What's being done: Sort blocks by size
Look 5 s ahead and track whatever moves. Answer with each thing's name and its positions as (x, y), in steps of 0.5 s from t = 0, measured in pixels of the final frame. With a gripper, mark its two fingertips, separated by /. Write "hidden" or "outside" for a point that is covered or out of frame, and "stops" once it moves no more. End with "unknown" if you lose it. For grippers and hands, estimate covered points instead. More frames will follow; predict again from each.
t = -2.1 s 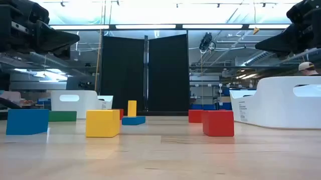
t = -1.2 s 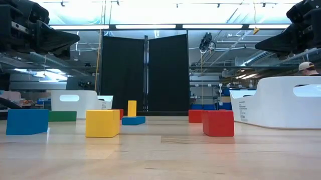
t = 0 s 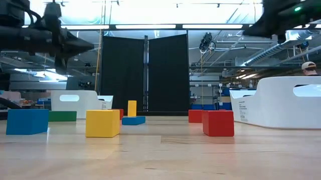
white plastic bin: (284, 102) (284, 102) (284, 102) (284, 102) (275, 103) (267, 103) (258, 103) stops
long purple block: hidden hidden hidden hidden hidden hidden hidden hidden (223, 69) (240, 70) hidden
robot's left gripper: (95, 48)/(95, 47) (103, 44)/(103, 43) (105, 39)/(105, 38) (105, 39)/(105, 38) (105, 37)/(105, 36) (105, 37)/(105, 37) (105, 37)/(105, 37) (105, 39)/(106, 39) (110, 58)/(110, 57) (110, 61)/(113, 57) (111, 59)/(114, 54)
robot's right gripper: (242, 35)/(243, 36) (237, 83)/(238, 83) (241, 100)/(242, 101) (243, 107)/(241, 106) (246, 118)/(245, 116) (248, 119)/(247, 118) (245, 113)/(244, 112) (231, 93)/(231, 93) (213, 66)/(212, 68) (237, 76)/(235, 77) (253, 84)/(251, 86)

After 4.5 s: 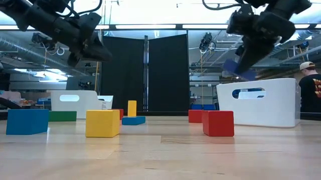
blue cube: (28, 122) (28, 122) (28, 122) (28, 122) (28, 122) (28, 122) (29, 122) (59, 93) (80, 79) (83, 86) hidden
robot's left gripper: (110, 61)/(113, 57) (111, 59)/(114, 54) (113, 79)/(115, 75) (107, 77)/(104, 73) (51, 68)/(30, 58) (39, 103)/outside (49, 132)/(10, 140) (63, 106)/(52, 105) (91, 65)/(94, 65) (87, 87)/(91, 87) (94, 93)/(100, 92)
robot's right gripper: (237, 76)/(235, 77) (253, 84)/(251, 86) (237, 59)/(233, 67) (235, 45)/(229, 56) (235, 37)/(228, 47) (235, 36)/(228, 46) (235, 35)/(228, 46) (235, 35)/(228, 46) (230, 57)/(222, 65) (204, 42)/(200, 47) (192, 59)/(194, 61)

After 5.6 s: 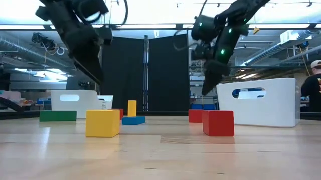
long green block: hidden hidden hidden hidden (216, 77) (262, 82) hidden hidden hidden hidden hidden
yellow cube: (103, 123) (103, 123) (103, 123) (103, 123) (103, 123) (103, 123) (103, 123) (103, 123) (107, 123) (112, 76) (96, 59)
robot's left gripper: (102, 84)/(103, 80) (115, 32)/(110, 13) (99, 34)/(97, 19) (76, 60)/(78, 51) (74, 62)/(75, 53) (94, 74)/(90, 65) (104, 90)/(77, 78) (115, 111)/(84, 112) (118, 132)/(105, 138) (121, 80)/(119, 79) (94, 59)/(97, 60)
robot's right gripper: (203, 96)/(203, 93) (208, 116)/(207, 112) (208, 119)/(207, 117) (201, 110)/(200, 109) (229, 67)/(226, 68) (268, 89)/(265, 89) (260, 85)/(254, 86) (237, 66)/(231, 71) (226, 54)/(220, 60) (215, 47)/(213, 53) (192, 27)/(193, 35)

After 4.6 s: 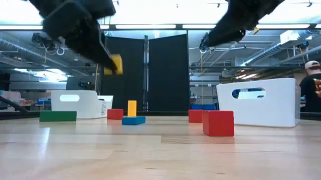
yellow cube: (113, 64) (92, 57) hidden hidden hidden hidden hidden hidden hidden hidden hidden
flat blue block: (133, 120) (133, 120) (133, 120) (133, 120) (133, 120) (115, 119) (60, 117) (17, 119) stops
long red block: (115, 114) (115, 114) (115, 114) (115, 114) (115, 114) (115, 114) (115, 114) (115, 114) (115, 114) (114, 114) (114, 99)
robot's left gripper: (116, 68)/(115, 67) (92, 62)/(96, 62) (83, 93)/(88, 93) (83, 96)/(92, 94) (94, 73)/(100, 66) (94, 58)/(97, 47) (94, 57)/(97, 46) (91, 60)/(94, 49) (91, 58)/(93, 47) (91, 57)/(94, 47) (92, 56)/(95, 44)
robot's right gripper: (208, 40)/(207, 47) (189, 29)/(191, 37) (169, 39)/(173, 45) (145, 50)/(151, 53) (143, 93)/(138, 89) (138, 117)/(127, 110) (134, 117)/(125, 112) (105, 95)/(114, 92) (112, 114)/(122, 109) (117, 114)/(121, 113) (117, 118)/(119, 117)

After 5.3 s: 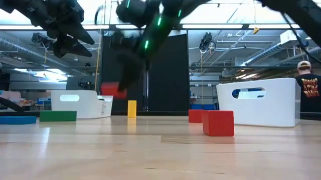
long red block: (114, 90) (162, 64) (238, 78) hidden hidden hidden hidden hidden hidden hidden hidden
long green block: (58, 116) (58, 116) (58, 116) (58, 116) (58, 116) (62, 116) (79, 117) (83, 117) (84, 118) (107, 105) (163, 73)
robot's left gripper: (91, 56)/(93, 44) (83, 75)/(82, 68) (68, 94)/(65, 91) (61, 98)/(60, 98) (56, 110)/(55, 115) (59, 112)/(59, 117) (75, 112)/(74, 113) (82, 108)/(80, 108) (86, 113)/(83, 117) (86, 122)/(86, 123) (162, 66)/(164, 64)
robot's right gripper: (120, 92)/(122, 91) (170, 63)/(171, 62) (244, 80)/(246, 80) (238, 80)/(242, 82) (222, 66)/(226, 70) (221, 66)/(226, 70) (221, 65)/(225, 69) (221, 65)/(224, 69) (220, 64)/(224, 68) (218, 62)/(221, 66) (209, 10)/(208, 20)

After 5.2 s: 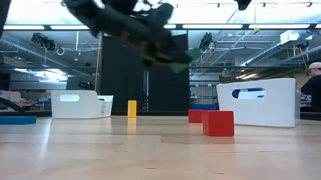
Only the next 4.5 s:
long green block: (186, 60) (246, 69) hidden hidden hidden hidden hidden hidden hidden hidden
red cube: (196, 116) (196, 116) (196, 116) (196, 116) (196, 116) (196, 116) (189, 113) (154, 99) (119, 84) (91, 73)
robot's left gripper: (191, 64)/(193, 61) (248, 72)/(254, 67) (223, 70)/(228, 66) (149, 31)/(149, 29) (118, 11)/(117, 9) (109, 6)/(108, 4) outside outside outside outside
robot's right gripper: outside outside outside (191, 32)/(193, 39) (186, 88)/(188, 87) (190, 108)/(192, 105) (196, 123)/(197, 119) (148, 110)/(151, 110) (107, 60)/(112, 64) (84, 74)/(90, 77)

